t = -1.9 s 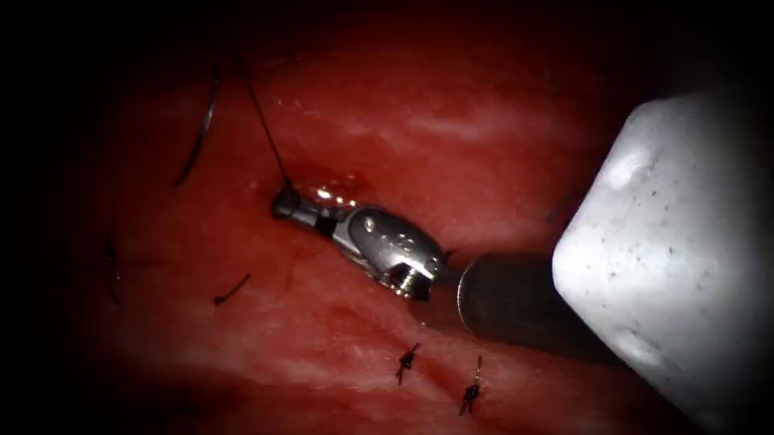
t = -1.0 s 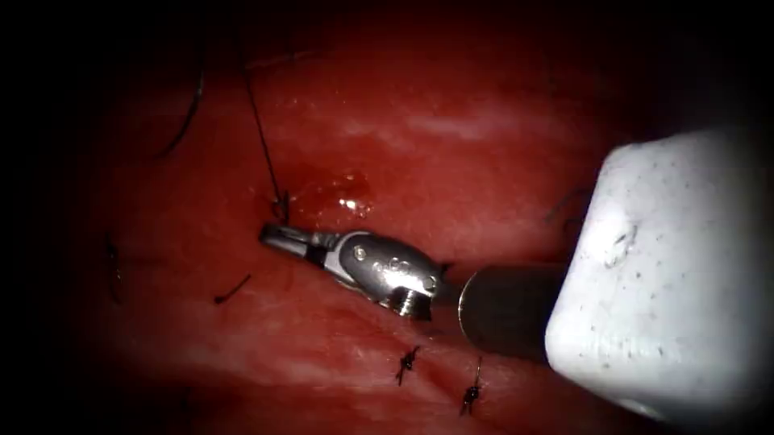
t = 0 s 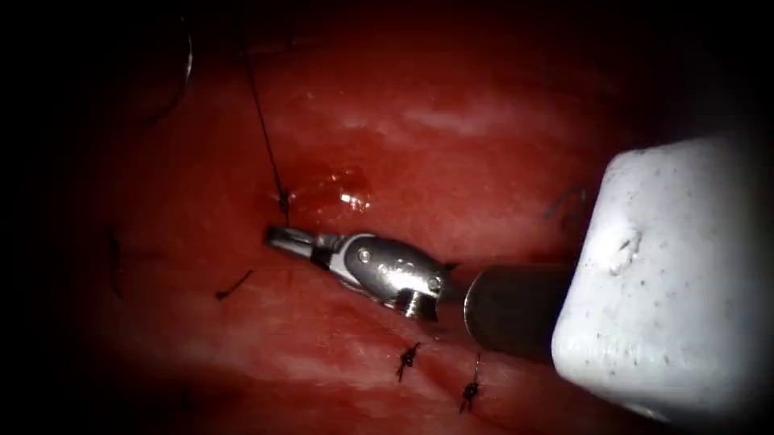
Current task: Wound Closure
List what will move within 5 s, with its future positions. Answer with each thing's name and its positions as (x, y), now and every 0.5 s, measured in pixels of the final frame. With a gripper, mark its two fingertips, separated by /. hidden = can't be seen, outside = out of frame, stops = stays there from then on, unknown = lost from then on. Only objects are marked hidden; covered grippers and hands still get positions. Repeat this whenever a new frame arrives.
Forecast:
curved suture needle: (175, 75) (174, 73) (184, 123) (186, 141) (161, 146) (131, 138) (138, 144) (143, 144) (148, 156) (149, 172) (200, 147)
black suture thread: (252, 85) (252, 85) (252, 109) (248, 109) (233, 103) (218, 97) (218, 97) (218, 97) (248, 85) (290, 66) (375, 42)
short black suture tail: (288, 226) (288, 228) (304, 216) (311, 215) (314, 214) stops
right gripper: (271, 230)/(267, 239) (271, 233)/(267, 243) (293, 210)/(267, 273) (310, 187)/(287, 250) (310, 126)/(285, 184) (288, 115)/(266, 167) (254, 122)/(232, 173) (229, 128)/(207, 180) (216, 162)/(214, 170) (265, 108)/(246, 162) (456, 106)/(437, 162)

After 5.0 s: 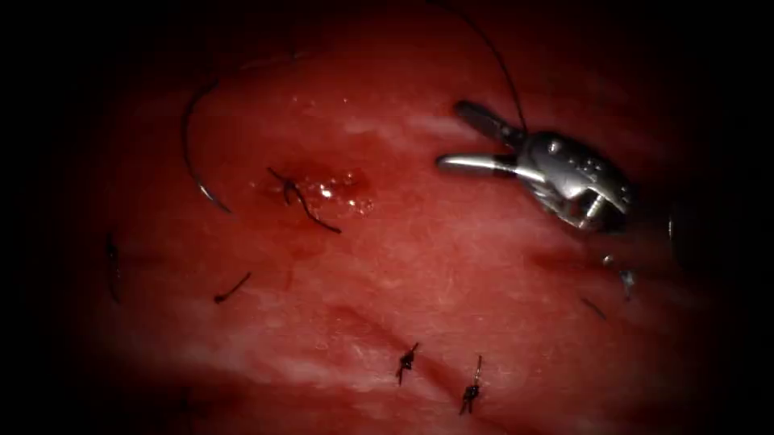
curved suture needle: (200, 147) (213, 153) (214, 154) (217, 157) (225, 169) (233, 182) (233, 188) (227, 201) stops
black suture thread: (375, 42) (375, 37) (356, 31) (312, 35) (296, 56) (288, 80) (256, 66) (275, 100) (305, 118) (308, 103) (305, 85)
left gripper: outside outside outside (127, 30)/(150, 141) (147, 70)/(171, 191) (172, 120)/(197, 254) (157, 48)/(195, 163) (151, 83)/(201, 198) (174, 109)/(223, 227) (218, 88)/(259, 202) (219, 85)/(262, 203)
right gripper: (456, 106)/(437, 162) (463, 114)/(442, 169) (567, 95)/(539, 141) (525, 94)/(494, 144) (483, 105)/(451, 157) (451, 116)/(418, 170) (403, 117)/(369, 175) (385, 119)/(351, 179) (360, 145)/(333, 215) (337, 115)/(316, 191) (331, 80)/(319, 156)

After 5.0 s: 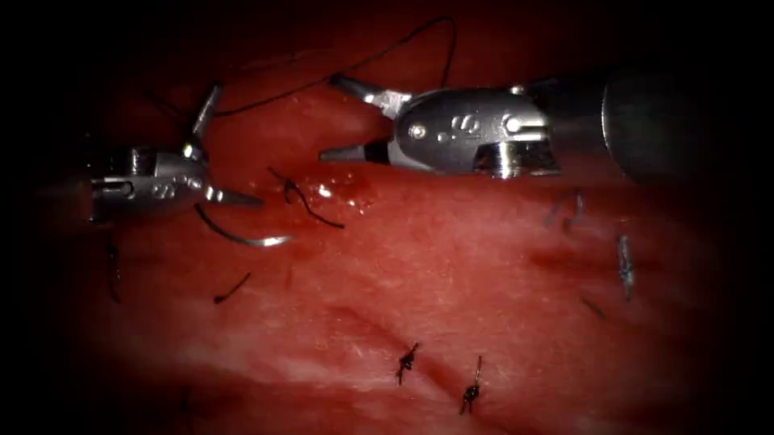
curved suture needle: (226, 207) (230, 205) (233, 203) (229, 196) (241, 179) stops
black suture thread: (305, 85) (300, 88) (296, 91) (311, 80) (368, 59) (381, 56) stops
short black suture tail: (318, 216) (318, 216) (318, 216) (318, 216) (318, 216) (318, 216) (318, 216) (318, 216) (319, 216) (310, 211) (295, 208)
left gripper: (219, 85)/(262, 203) (220, 83)/(262, 203) (218, 82)/(261, 203) (198, 106)/(255, 247) (197, 131)/(255, 268) (248, 151)/(294, 265) (312, 171)/(342, 257) (335, 197)/(346, 233) (342, 209)/(346, 219) (326, 205)/(330, 214) (297, 203)/(301, 211)
right gripper: (331, 80)/(319, 156) (321, 83)/(316, 125) (313, 86)/(313, 96) (348, 42)/(338, 88) (470, 6)/(459, 27) (470, 42)/(454, 74) (435, 95)/(411, 152) (427, 117)/(402, 186) (432, 118)/(406, 186) (393, 138)/(380, 195) (327, 162)/(329, 214)

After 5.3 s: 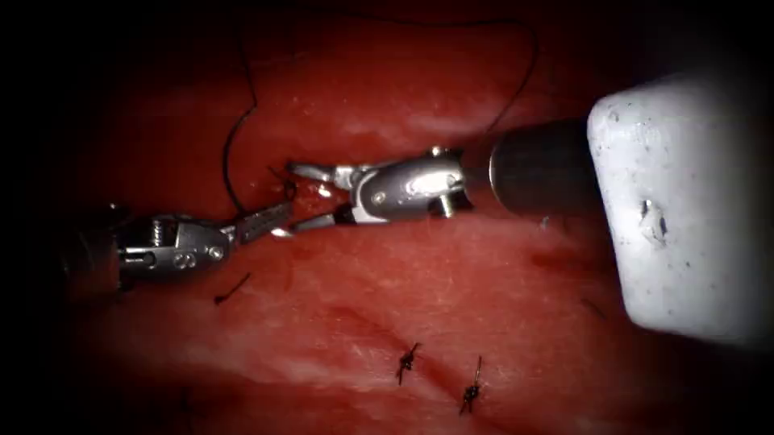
black suture thread: (381, 58) (381, 58) (381, 58) (381, 58) (381, 58) (381, 58) (381, 58) (381, 58) (381, 58) (381, 58) (350, 86)
short black suture tail: (287, 210) (288, 214) (289, 213) (283, 218) (259, 225) (163, 226) (136, 219) (114, 220) stops
left gripper: (288, 205)/(291, 215) (294, 210)/(298, 219) (301, 206)/(304, 217) (293, 209)/(297, 220) (267, 216)/(271, 227) (169, 213)/(181, 237) (133, 189)/(173, 264) (82, 190)/(131, 263) (163, 179)/(194, 257) (240, 181)/(251, 253) (267, 207)/(267, 244)
right gripper: (288, 167)/(290, 227) (271, 166)/(274, 227) (247, 171)/(255, 230) (232, 169)/(242, 228) (242, 158)/(246, 220) (349, 115)/(332, 189) (384, 129)/(365, 199) (395, 136)/(378, 204) (406, 139)/(390, 207) (413, 142)/(399, 210) (407, 147)/(393, 213)

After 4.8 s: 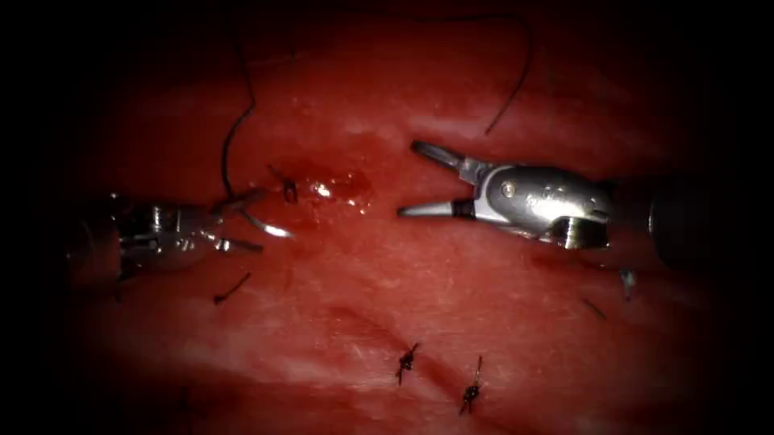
curved suture needle: (244, 175) (233, 186) (206, 182) (231, 170) (270, 194) (293, 208) (307, 212) (312, 216) (314, 217) (321, 213) (351, 188)
black suture thread: (381, 58) (305, 128) (266, 138) (219, 169) (183, 204) (202, 200) (220, 199) (227, 199) (231, 199) (232, 199) (221, 203)
left gripper: (262, 192)/(264, 249) (273, 228)/(273, 236) (248, 221)/(249, 230) (267, 216)/(267, 229) (293, 254)/(292, 269) (312, 269)/(311, 284) (326, 275)/(325, 290) (333, 277)/(331, 293) (336, 277)/(333, 298) (330, 258)/(325, 311) (318, 221)/(321, 296)
right gripper: (411, 145)/(398, 211) (400, 151)/(386, 216) (393, 161)/(381, 228) (404, 169)/(398, 232) (389, 144)/(384, 197) (341, 142)/(339, 185) (297, 148)/(296, 188) (286, 157)/(287, 195) (280, 167)/(282, 197) (286, 166)/(286, 181) (318, 122)/(318, 140)

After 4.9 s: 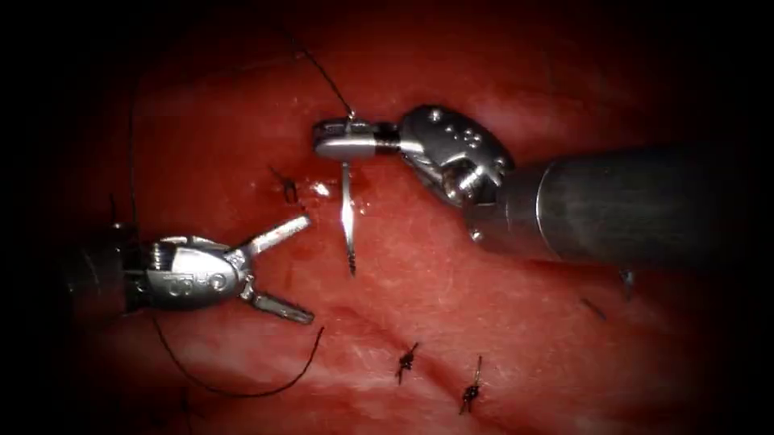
curved suture needle: (350, 195) (351, 163) (345, 139) (339, 143) (333, 146) (323, 152) (312, 170) (307, 176) (304, 178) (310, 194) (318, 213)
black suture thread: (218, 205) (231, 192) (237, 182) (241, 195) (245, 208) (252, 220) (259, 230) (263, 239) (264, 242) (274, 251) (286, 260)
left gripper: (308, 220)/(313, 319) (337, 217)/(339, 226) (324, 195)/(326, 204) (327, 205)/(329, 213) (328, 212)/(329, 219) (327, 212)/(329, 221) (326, 210)/(327, 219) (325, 210)/(327, 219) (324, 211)/(326, 220) (320, 211)/(321, 220) (314, 210)/(315, 219)
right gripper: (313, 130)/(314, 149) (330, 93)/(326, 112) (325, 74)/(319, 94) (314, 86)/(311, 107) (304, 96)/(303, 116) (296, 106)/(295, 126) (289, 127)/(289, 143) (285, 132)/(285, 147) (282, 136)/(283, 150) (287, 154)/(288, 169) (293, 177)/(294, 190)

